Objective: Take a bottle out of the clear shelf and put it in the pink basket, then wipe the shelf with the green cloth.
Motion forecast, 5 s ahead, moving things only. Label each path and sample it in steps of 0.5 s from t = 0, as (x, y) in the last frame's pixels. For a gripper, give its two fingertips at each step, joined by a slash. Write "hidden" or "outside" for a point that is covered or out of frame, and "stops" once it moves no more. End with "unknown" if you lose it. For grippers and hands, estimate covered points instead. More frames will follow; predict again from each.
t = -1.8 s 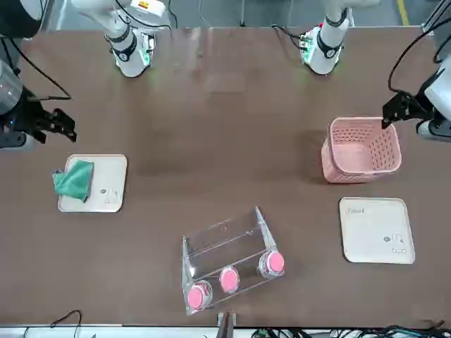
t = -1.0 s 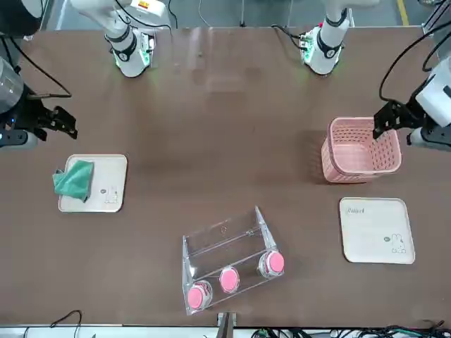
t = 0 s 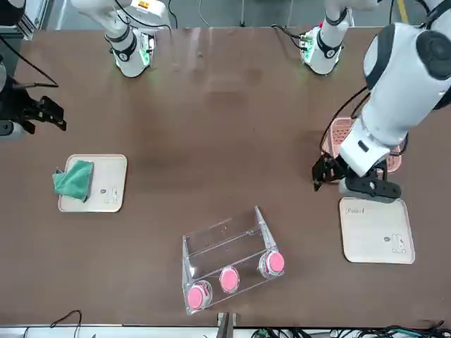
left gripper: (66, 130)/(33, 133) (56, 133)/(23, 141) (62, 147)/(35, 164) (58, 144)/(35, 165) (56, 158)/(37, 179) (53, 171)/(39, 192) (53, 181)/(41, 202) (55, 185)/(44, 206) (58, 184)/(49, 205) (60, 184)/(52, 203) (60, 187)/(55, 201)
right gripper: (316, 190)/(348, 196) (291, 219)/(322, 226) (293, 229)/(323, 236) (288, 232)/(319, 242) (278, 236)/(308, 249) (268, 240)/(298, 255) (264, 247)/(293, 263) (264, 256)/(291, 271) (263, 261)/(288, 275) (261, 263)/(285, 277) (262, 265)/(285, 278)

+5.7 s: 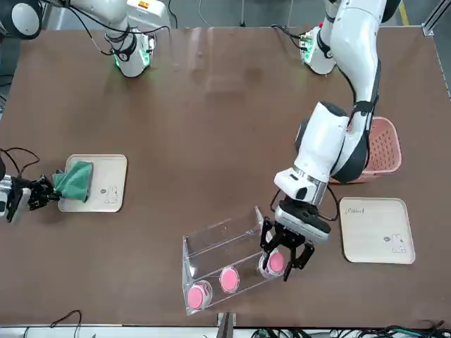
white bottle with pink cap: (271, 264) (271, 264) (273, 263) (280, 255) (307, 236) (349, 212) (377, 168) (383, 132) (384, 125) (383, 133) (378, 136)
green cloth: (75, 180) (75, 180) (75, 180) (75, 180) (76, 179) (80, 175) (75, 178) (70, 183) (80, 184) (106, 187) (142, 196)
left gripper: (59, 192)/(58, 199) (62, 189)/(58, 201) (64, 188)/(59, 203) (65, 190)/(62, 200) (66, 190)/(64, 193) (68, 183)/(66, 185) (62, 180)/(61, 183) (57, 177)/(55, 180) (69, 176)/(67, 179) (96, 177)/(95, 180) (135, 183)/(133, 187)
right gripper: (264, 268)/(285, 280) (266, 269)/(284, 279) (269, 268)/(284, 276) (278, 258)/(294, 266) (306, 242)/(324, 250) (351, 222)/(368, 227) (382, 177)/(398, 179) (390, 140)/(405, 139) (396, 133)/(409, 130) (398, 141)/(409, 135) (393, 144)/(402, 136)

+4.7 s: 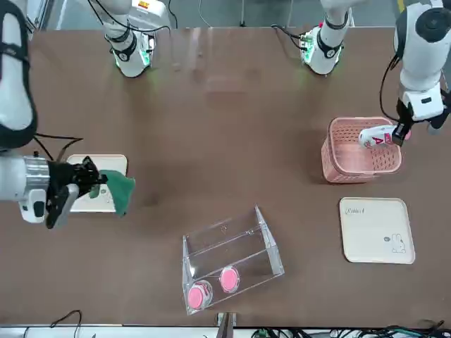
white bottle with pink cap: (383, 136) (376, 138) (372, 146) (368, 151) (367, 154) (368, 156) (367, 156) (367, 155) stops
green cloth: (116, 189) (158, 199) (189, 205) (209, 210) (214, 224) (216, 235) (218, 243) (220, 248) (224, 249) (225, 252) (224, 254)
left gripper: (107, 177)/(106, 181) (152, 186)/(149, 189) (186, 190)/(182, 192) (206, 195)/(201, 196) (211, 211)/(206, 212) (215, 225)/(210, 225) (216, 235)/(211, 234) (218, 242)/(214, 241) (221, 245)/(217, 244) (222, 248)/(218, 247) (221, 249)/(217, 248)
right gripper: (399, 144)/(409, 137) (390, 145)/(398, 137) (382, 154)/(388, 144) (377, 158)/(383, 146) (378, 159)/(383, 146) (379, 159)/(383, 146) (380, 158)/(384, 145) (383, 159)/(388, 143) (392, 163)/(396, 142) (403, 166)/(410, 143) (413, 169)/(425, 151)

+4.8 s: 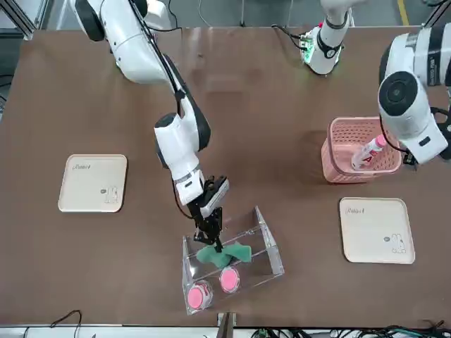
green cloth: (223, 254) (225, 253) (224, 251) (222, 254) (221, 257) (225, 254) (230, 251) (235, 249) stops
left gripper: (221, 251)/(216, 249) (222, 246)/(218, 245) (222, 247)/(218, 246) (221, 250)/(216, 249) (219, 253)/(215, 251) (224, 250)/(220, 249) (229, 248)/(225, 247) (234, 246)/(230, 244) stops
right gripper: (413, 169)/(421, 146) (412, 170)/(431, 158) (398, 176)/(429, 176) (397, 154)/(430, 153) (395, 132)/(431, 130) (391, 128)/(427, 128) (387, 125)/(424, 126) (383, 122)/(420, 123) (383, 124)/(419, 125) (382, 126)/(418, 127) (381, 127)/(416, 128)

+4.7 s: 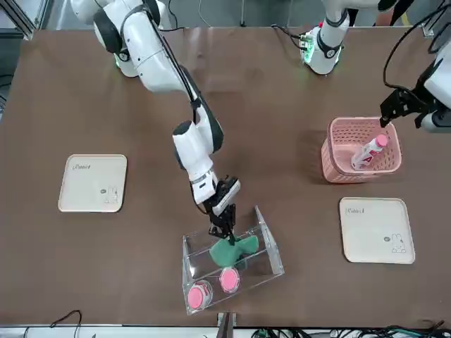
green cloth: (233, 250) (234, 250) (235, 249) (226, 255) (225, 245) (227, 229) (228, 217) (227, 215) (225, 221) (223, 228) (224, 232)
left gripper: (235, 244)/(230, 243) (234, 246)/(229, 245) (233, 249)/(228, 247) (220, 258)/(216, 257) (222, 241)/(218, 240) (226, 219)/(222, 218) (226, 208)/(222, 207) (227, 208)/(223, 206) (225, 218)/(220, 216) (222, 228)/(218, 226) (223, 231)/(218, 230)

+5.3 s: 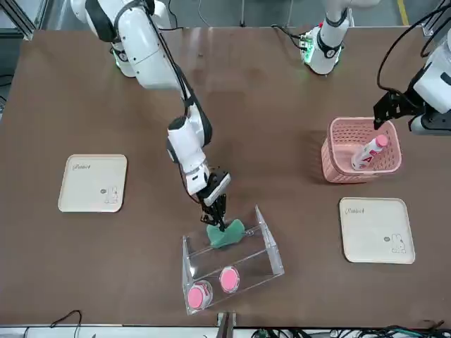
green cloth: (225, 234) (238, 228) (238, 229) (223, 235) (218, 237) (227, 232) (238, 226) (229, 232) (212, 238) (212, 228) (198, 208)
left gripper: (225, 231)/(221, 230) (239, 225)/(235, 223) (235, 230)/(232, 229) (216, 247)/(212, 245) (211, 247)/(207, 246) (228, 232)/(224, 231) (238, 225)/(235, 224) (225, 238)/(220, 237) (211, 247)/(206, 245) (210, 229)/(205, 227) (193, 201)/(189, 200)

